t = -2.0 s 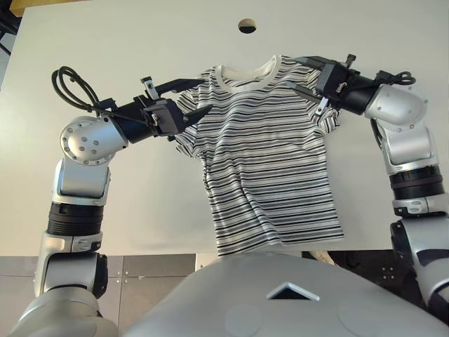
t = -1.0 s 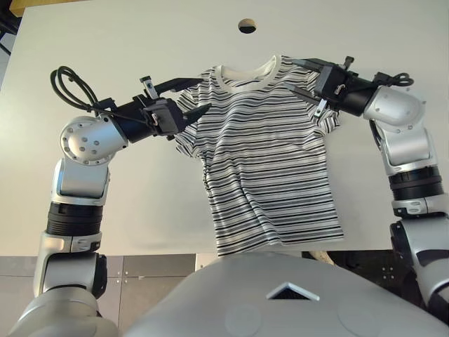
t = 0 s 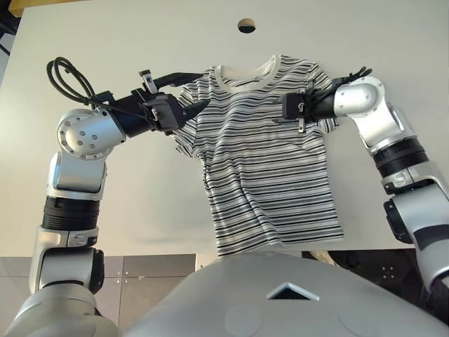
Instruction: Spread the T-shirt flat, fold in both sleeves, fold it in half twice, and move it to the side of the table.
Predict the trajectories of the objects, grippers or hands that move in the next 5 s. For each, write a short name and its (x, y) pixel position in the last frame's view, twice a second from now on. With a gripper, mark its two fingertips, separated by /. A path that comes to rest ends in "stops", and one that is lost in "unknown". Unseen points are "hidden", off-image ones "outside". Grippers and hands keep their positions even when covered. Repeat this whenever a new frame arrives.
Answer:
black and white striped T-shirt: (264, 151) (276, 137) (294, 128) (294, 128) (294, 128) (287, 130) (270, 136) (263, 136) stops
left gripper: (204, 74)/(210, 100) (204, 75)/(211, 100) (206, 75)/(212, 100) (206, 73)/(213, 98) (207, 71)/(214, 96) (208, 70)/(214, 95) (208, 71)/(215, 96) (206, 70)/(213, 96) (185, 84)/(187, 105) (171, 92)/(170, 109) (171, 89)/(168, 104)
right gripper: (274, 100)/(272, 120) (292, 83)/(290, 102) (313, 86)/(311, 102) (292, 103)/(292, 118) (270, 121)/(272, 134) (250, 132)/(253, 145) (232, 135)/(236, 147) (230, 135)/(233, 148) (241, 84)/(241, 100) (247, 48)/(245, 65) (248, 45)/(246, 62)

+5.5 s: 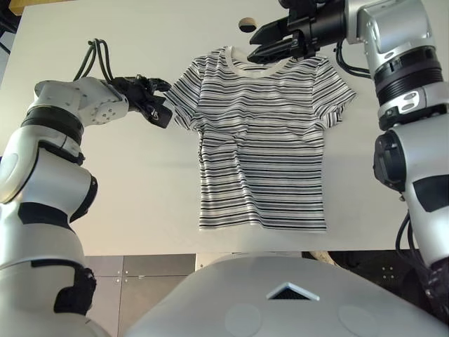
black and white striped T-shirt: (262, 135) (262, 135) (262, 135) (246, 138) (248, 138) (249, 139) stops
left gripper: (171, 87)/(167, 100) (187, 98)/(184, 103) (184, 100)/(182, 103) (154, 102)/(152, 105) (168, 79)/(166, 83) (190, 87)/(188, 91) (208, 87)/(207, 91) (217, 80)/(210, 98) (191, 0)/(196, 25) (173, 0)/(178, 20) (173, 0)/(176, 27)
right gripper: (250, 42)/(247, 59) (251, 44)/(248, 60) (251, 43)/(248, 59) (253, 48)/(250, 65) (253, 51)/(249, 68) (255, 58)/(252, 74) (257, 60)/(254, 77) (265, 60)/(260, 75) (309, 45)/(304, 62) (344, 57)/(344, 76) (341, 74)/(342, 89)

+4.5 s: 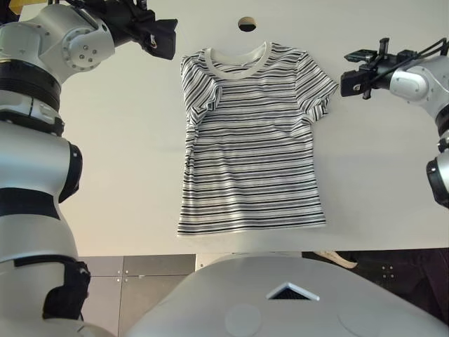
left gripper: (173, 0)/(178, 20) (173, 0)/(176, 27) (172, 0)/(175, 29) (174, 0)/(175, 31) (177, 1)/(176, 34) (180, 7)/(177, 41) (177, 8)/(175, 43) (174, 13)/(173, 48) (185, 101)/(174, 125) (195, 188)/(176, 202) (195, 196)/(177, 212)
right gripper: (344, 57)/(344, 76) (341, 74)/(342, 89) (329, 79)/(331, 94) (326, 86)/(328, 92) (323, 68)/(324, 71) (293, 74)/(295, 78) (267, 78)/(269, 81) (254, 88)/(260, 101) (279, 125)/(286, 136) (304, 161)/(311, 171) (308, 173)/(316, 182)

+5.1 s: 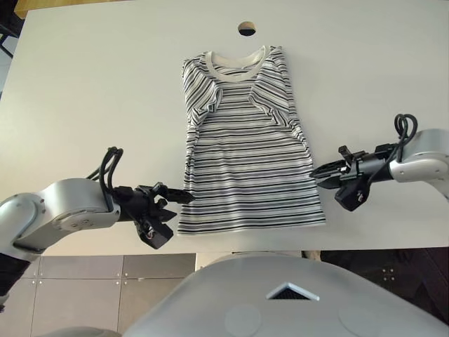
black and white striped T-shirt: (247, 143) (247, 143) (247, 143) (249, 144) (253, 149) (264, 174) (263, 156) (262, 134) (263, 126) (261, 122) (261, 121)
left gripper: (195, 198)/(177, 214) (206, 199)/(188, 215) (209, 201)/(194, 214) (209, 210)/(206, 214) (208, 221)/(206, 224) (204, 248)/(202, 251) (198, 189)/(196, 193) (196, 115)/(194, 119) (198, 90)/(199, 96) (195, 89)/(201, 97) (175, 57)/(192, 73)
right gripper: (309, 175)/(316, 184) (314, 185)/(323, 193) (310, 199)/(318, 206) (307, 206)/(311, 209) (311, 213)/(315, 215) (336, 244)/(339, 246) (329, 170)/(331, 174) (325, 109)/(326, 114) (322, 98)/(323, 103) (316, 94)/(318, 98) (310, 65)/(304, 81)

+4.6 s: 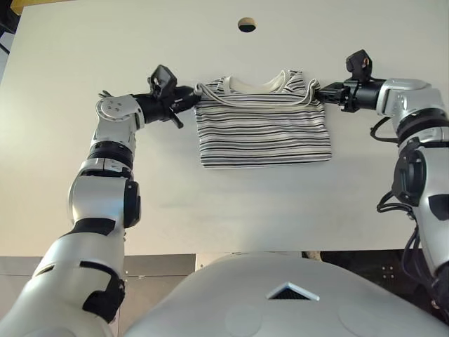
black and white striped T-shirt: (261, 121) (261, 121) (261, 121) (256, 119) (251, 117) (268, 120) (302, 126) (302, 126) (274, 146) (248, 162) (254, 149)
left gripper: (194, 89)/(201, 98) (171, 49)/(190, 67) (147, 8)/(179, 36) (148, 0)/(187, 29) (155, 0)/(200, 27) (164, 0)/(212, 26) (175, 0)/(222, 27) (170, 0)/(217, 24) (171, 0)/(218, 26) (172, 0)/(218, 29) (172, 0)/(218, 32)
right gripper: (314, 93)/(316, 98) (309, 58)/(301, 77) (303, 24)/(285, 57) (277, 48)/(269, 85) (244, 86)/(252, 125) (252, 94)/(267, 132) (287, 82)/(304, 117) (272, 62)/(276, 101) (232, 108)/(245, 142) (194, 145)/(215, 177) (203, 116)/(218, 153)

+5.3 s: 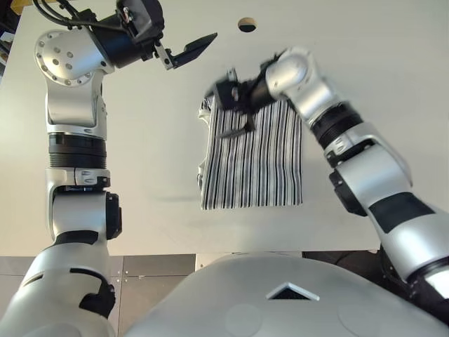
black and white striped T-shirt: (253, 147) (253, 147) (253, 147) (253, 147) (253, 147) (253, 148) (254, 149) (255, 151) (256, 158) (256, 175) (256, 191)
left gripper: (171, 0)/(217, 33) (189, 98)/(184, 135) (197, 160)/(181, 180) (217, 156)/(201, 176) (231, 159)/(213, 176) (233, 166)/(215, 180) (232, 174)/(218, 184) (230, 183)/(222, 187) (229, 196)/(225, 198) (228, 217)/(225, 219) (228, 237)/(225, 239)
right gripper: (205, 96)/(217, 137) (291, 110)/(306, 148) (303, 134)/(319, 169) (299, 131)/(314, 167) (294, 128)/(308, 165) (289, 130)/(302, 167) (285, 145)/(301, 174) (281, 161)/(299, 182) (283, 177)/(300, 191) (295, 193)/(305, 202) (307, 210)/(310, 213)

